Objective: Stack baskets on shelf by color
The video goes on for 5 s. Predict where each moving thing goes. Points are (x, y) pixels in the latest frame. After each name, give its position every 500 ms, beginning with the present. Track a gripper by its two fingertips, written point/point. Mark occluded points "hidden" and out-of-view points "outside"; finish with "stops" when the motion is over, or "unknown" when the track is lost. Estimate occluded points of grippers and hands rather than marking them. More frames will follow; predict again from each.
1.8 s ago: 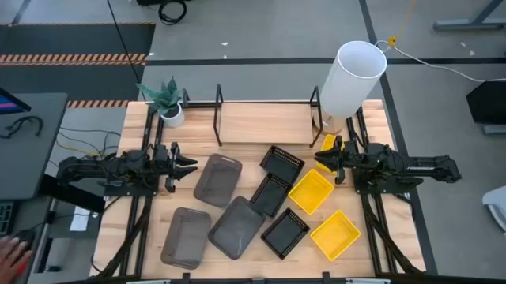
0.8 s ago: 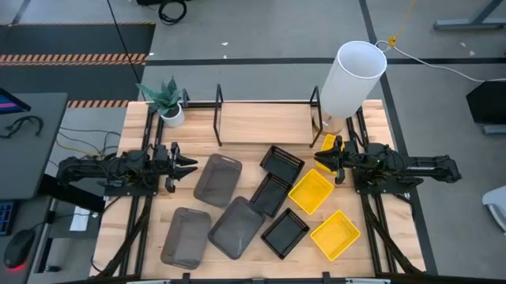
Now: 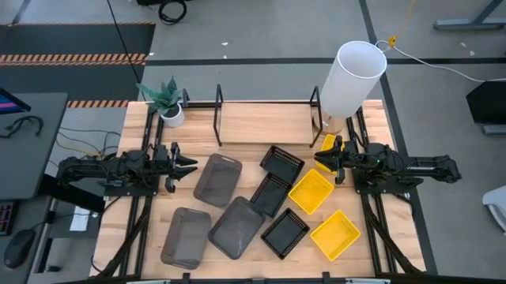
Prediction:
robot's right gripper: (314, 157)/(314, 154) (314, 157)/(314, 154) (314, 154)/(315, 150) (321, 137)/(322, 133) (318, 143)/(319, 140) (308, 156)/(308, 152) (299, 172)/(300, 168) (298, 184)/(300, 181) (295, 200)/(299, 192) (295, 206)/(299, 198) (296, 206)/(299, 200)

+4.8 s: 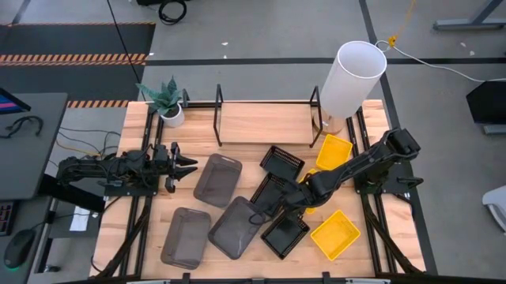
yellow plastic basket: (311, 192) (311, 189) (314, 184) (320, 175) (333, 162) (336, 154) (336, 151) (334, 154) stops
robot's right gripper: (294, 205)/(298, 198) (298, 204)/(299, 202) (304, 203)/(304, 203) (312, 193)/(312, 193) (326, 182)/(326, 182) (329, 168)/(329, 168) (327, 164)/(328, 164) (327, 166)/(327, 164) (326, 172)/(328, 167) (322, 187)/(325, 182) (327, 215)/(329, 209)

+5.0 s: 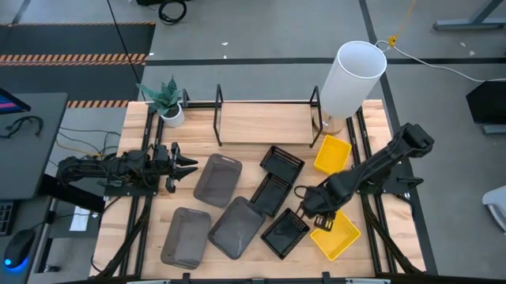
yellow plastic basket: (335, 235) (335, 235) (335, 235) (335, 235) (335, 235) (335, 235) (335, 234) (336, 231) (336, 230) (333, 209) (329, 188)
robot's right gripper: (327, 215)/(329, 209) (318, 240)/(321, 233) (318, 246)/(326, 237) (320, 248)/(329, 241) (316, 248)/(325, 240) (316, 248)/(324, 240) (319, 246)/(323, 243) (321, 245)/(321, 245) (323, 244)/(323, 243) (325, 227)/(325, 227) (320, 209)/(320, 208)

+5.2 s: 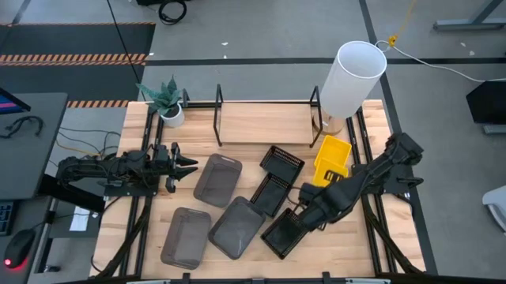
yellow plastic basket: (332, 155) (332, 155) (332, 155) (332, 156) (331, 157) (330, 158) (330, 159) (320, 172) (303, 161) (295, 142) (294, 128)
yellow plastic basket: (328, 180) (332, 157) (333, 155) (333, 154) (331, 157) (330, 158) (330, 159) (320, 172) (303, 161) (295, 141) (294, 127)
yellow plastic basket: (332, 156) (332, 156) (332, 156) (332, 156) (331, 158) (330, 159) (330, 160) (320, 173) (303, 162) (295, 142) (294, 128)
robot's right gripper: (321, 199)/(321, 199) (327, 177)/(327, 177) (329, 165)/(329, 165) (327, 168)/(327, 166) (325, 173)/(327, 168) (321, 175)/(323, 169) (324, 176)/(325, 175) (315, 191)/(315, 191) (298, 184)/(298, 183) (291, 146)/(291, 145) (292, 137)/(292, 136)

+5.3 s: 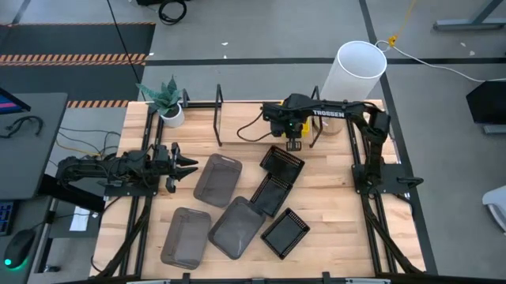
yellow plastic basket: (294, 119) (296, 119) (297, 119) (299, 119) (300, 119) (297, 133) (298, 131) (298, 129) (301, 125) (303, 122) (303, 121)
yellow plastic basket: (294, 118) (296, 118) (297, 118) (299, 118) (300, 118) (297, 133) (298, 131) (298, 129) (301, 125) (303, 122) (303, 121)
yellow plastic basket: (294, 120) (296, 120) (297, 120) (299, 120) (300, 120) (297, 133) (298, 131) (298, 130) (301, 126) (303, 123) (303, 122)
robot's right gripper: (294, 135)/(294, 134) (296, 136)/(296, 134) (297, 140)/(298, 135) (299, 142)/(300, 136) (298, 143)/(300, 136) (296, 149)/(296, 141) (290, 148)/(291, 141) (288, 150)/(289, 143) (296, 142)/(296, 139) (302, 140)/(301, 136) (305, 140)/(304, 136)

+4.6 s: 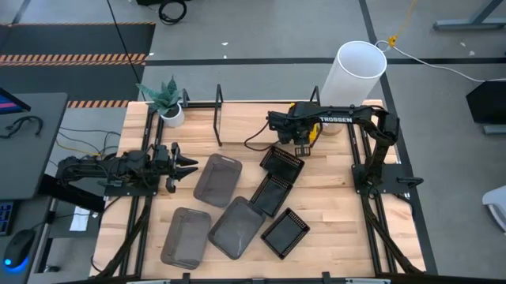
robot's right gripper: (302, 140)/(302, 136) (306, 140)/(305, 136) (308, 140)/(307, 137) (311, 140)/(310, 136) (311, 139)/(310, 136) (311, 140)/(310, 134) (304, 139)/(303, 129) (286, 141)/(287, 131) (279, 179)/(278, 169) (276, 200)/(275, 191) (287, 206)/(282, 199)

